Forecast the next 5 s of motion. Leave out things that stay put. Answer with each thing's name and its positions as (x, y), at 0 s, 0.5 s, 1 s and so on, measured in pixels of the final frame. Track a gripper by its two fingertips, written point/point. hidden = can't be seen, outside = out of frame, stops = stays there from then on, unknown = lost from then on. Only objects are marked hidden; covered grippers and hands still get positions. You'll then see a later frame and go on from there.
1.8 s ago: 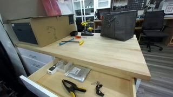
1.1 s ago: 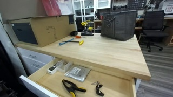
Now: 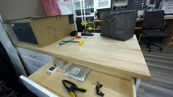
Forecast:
gripper: outside outside outside outside (9, 55)/(8, 56) (11, 63)/(12, 63) (12, 74)/(13, 74) (11, 82)/(11, 82) (10, 87)/(10, 87) (11, 92)/(11, 92) (15, 91)/(15, 91)

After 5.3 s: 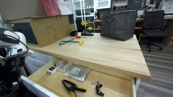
gripper: (16, 90)/(16, 91) (20, 75)/(19, 75) (15, 60)/(12, 60) (6, 63)/(3, 62) (8, 69)/(7, 66) (7, 80)/(9, 75) (9, 82)/(11, 77) stops

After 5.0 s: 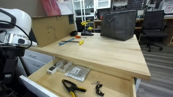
wide wooden drawer with white front: (81, 82) (81, 82) (81, 82) (81, 82) (81, 82) (82, 81) (84, 80) (87, 79) (88, 79) (90, 78) (91, 76)
gripper: (9, 82)/(11, 77) (16, 81)/(18, 76) (25, 85)/(24, 79) (30, 91)/(29, 87) (38, 92)/(37, 92) (42, 94)/(42, 93) (54, 85)/(54, 85) (58, 82)/(58, 82) (61, 77)/(61, 77) (65, 73)/(65, 73) (69, 68)/(69, 68)

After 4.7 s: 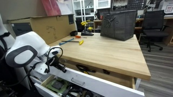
wide wooden drawer with white front: (91, 77) (92, 75) (92, 74) stops
gripper: (66, 72)/(66, 72) (71, 67)/(71, 67) (73, 66)/(73, 66) (73, 66)/(73, 66) (73, 66)/(73, 66) (73, 66)/(73, 66) (74, 65)/(74, 65) (74, 65)/(74, 65) (74, 65)/(74, 65) (74, 65)/(74, 65) (73, 64)/(73, 64)

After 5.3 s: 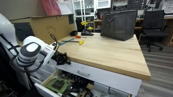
gripper: (71, 63)/(70, 63) (62, 68)/(62, 68) (54, 74)/(54, 74) (50, 67)/(50, 68) (48, 64)/(48, 64) (47, 70)/(47, 70) (47, 70)/(47, 70) (48, 65)/(48, 65) (48, 59)/(48, 59) (51, 54)/(51, 54) (55, 55)/(55, 55)

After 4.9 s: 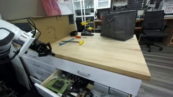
gripper: (55, 54)/(55, 55) (55, 65)/(55, 65) (53, 75)/(53, 75) (53, 78)/(53, 79) (54, 71)/(54, 71) (53, 70)/(52, 70) (55, 71)/(51, 71) (55, 71)/(51, 71) (55, 71)/(51, 71) (55, 71)/(51, 71) (64, 71)/(53, 69)

